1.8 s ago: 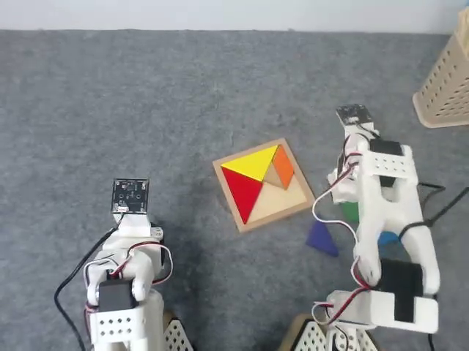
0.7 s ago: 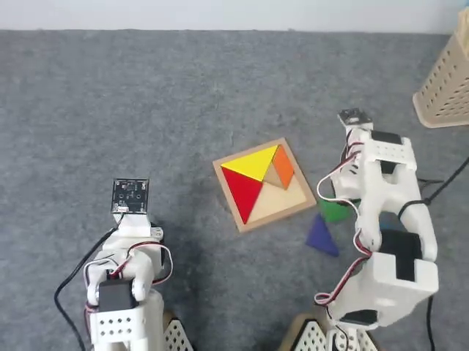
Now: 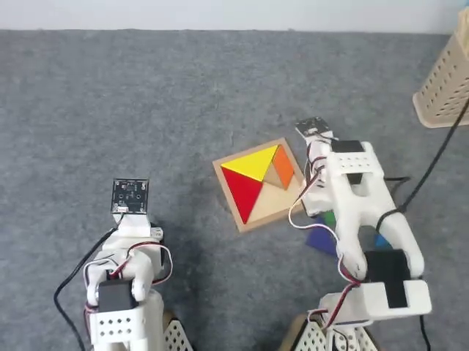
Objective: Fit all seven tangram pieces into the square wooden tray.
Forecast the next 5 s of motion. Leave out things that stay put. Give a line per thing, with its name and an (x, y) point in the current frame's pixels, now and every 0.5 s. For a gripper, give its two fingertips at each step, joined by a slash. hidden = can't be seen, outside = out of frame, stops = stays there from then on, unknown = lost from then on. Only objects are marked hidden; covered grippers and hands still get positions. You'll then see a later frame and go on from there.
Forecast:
green square piece: (336, 212) (336, 207) (335, 205) (335, 199) (335, 199) (335, 199) (335, 199) (335, 198) (334, 198) (318, 182) (273, 195)
right gripper: (317, 210)/(344, 200) (326, 208)/(353, 200) (324, 211)/(351, 203) (328, 205)/(355, 197) (313, 187)/(341, 176) (319, 194)/(347, 185) (324, 199)/(351, 192) (326, 203)/(350, 195) (324, 204)/(347, 195) (308, 187)/(330, 177) (266, 203)/(283, 188)

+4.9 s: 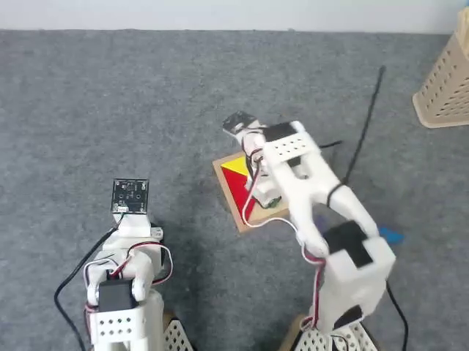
green square piece: (273, 195) (272, 198) (273, 199) (273, 199) (273, 199) (273, 199) (273, 199) (273, 199) (271, 199) (268, 201) (266, 201)
right gripper: (266, 203)/(284, 187) (265, 206)/(282, 189) (265, 203)/(284, 188) (264, 196)/(286, 179) (267, 184)/(287, 170) (275, 185)/(288, 176) (278, 189)/(286, 185) (280, 186)/(287, 182) (277, 186)/(284, 183) (267, 193)/(274, 189) (267, 201)/(273, 196)

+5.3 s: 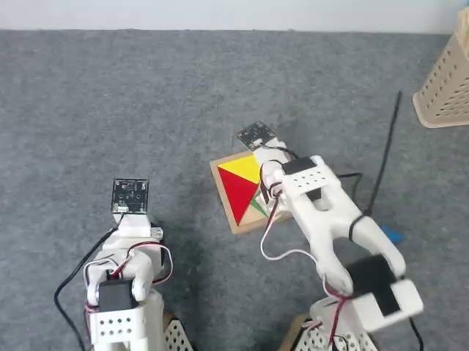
purple triangle piece: (321, 238) (321, 238) (321, 238) (321, 238) (321, 238) (322, 235) (328, 217) (320, 200) (286, 189) (278, 195) (288, 196)
right gripper: (274, 206)/(281, 203) (273, 199)/(279, 195) (308, 189)/(317, 185) (328, 224)/(345, 218) (306, 241)/(330, 228) (312, 241)/(330, 231) (319, 217)/(336, 212) (312, 197)/(329, 196) (278, 184)/(295, 187) (269, 186)/(287, 191) (280, 184)/(301, 188)

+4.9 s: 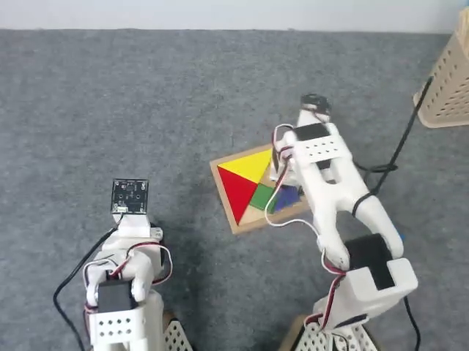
small blue triangle piece: (387, 235) (387, 235) (387, 235) (387, 236) (386, 236) (383, 237) hidden hidden hidden (251, 199) (243, 211)
right gripper: (278, 185)/(300, 191) (284, 179)/(304, 177) (361, 204)/(380, 201) (384, 234)/(398, 219) (382, 242)/(394, 226) (382, 245)/(388, 228) (385, 242)/(389, 228) (389, 237)/(397, 225) (315, 213)/(323, 202) (250, 204)/(256, 191) (246, 212)/(250, 197)

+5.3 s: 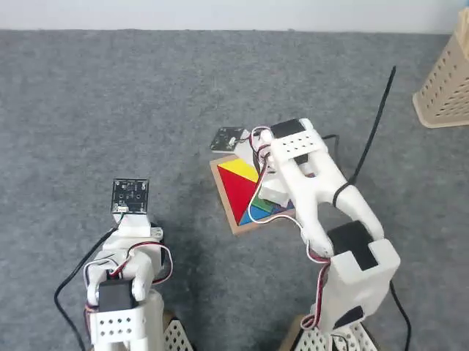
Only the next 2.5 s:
right gripper: (259, 208)/(264, 192) (261, 196)/(270, 186) (263, 202)/(270, 196) (259, 201)/(266, 196) (286, 208)/(293, 204) (334, 219)/(341, 217)

